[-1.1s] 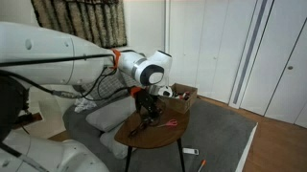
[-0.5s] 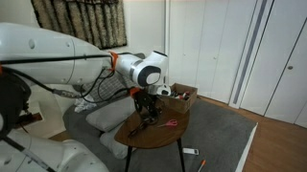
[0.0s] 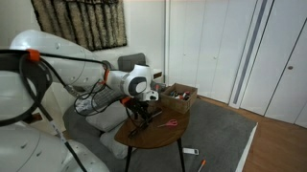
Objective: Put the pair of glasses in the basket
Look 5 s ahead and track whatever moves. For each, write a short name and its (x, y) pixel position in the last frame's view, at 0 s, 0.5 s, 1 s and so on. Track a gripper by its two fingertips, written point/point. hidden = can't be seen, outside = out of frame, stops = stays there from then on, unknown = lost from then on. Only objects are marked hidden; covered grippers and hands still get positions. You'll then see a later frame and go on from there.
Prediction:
dark-framed glasses: (137, 130) (138, 131) (140, 129) (143, 124) (150, 114) (154, 88) (161, 77) (162, 72) (159, 77) (159, 80) (160, 82)
gripper: (146, 127)/(137, 120) (145, 132)/(140, 128) (144, 131)/(143, 130) (149, 119)/(148, 119) (153, 114)/(152, 113) (155, 86)/(154, 85) (166, 71)/(165, 71) (163, 67)/(162, 67) (159, 75)/(158, 75) (158, 75)/(157, 74) (162, 76)/(162, 76)

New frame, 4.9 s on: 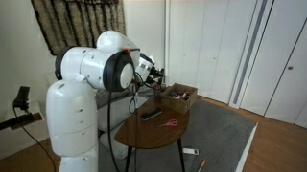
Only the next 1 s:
dark-framed glasses: (160, 81) (162, 84) (161, 87)

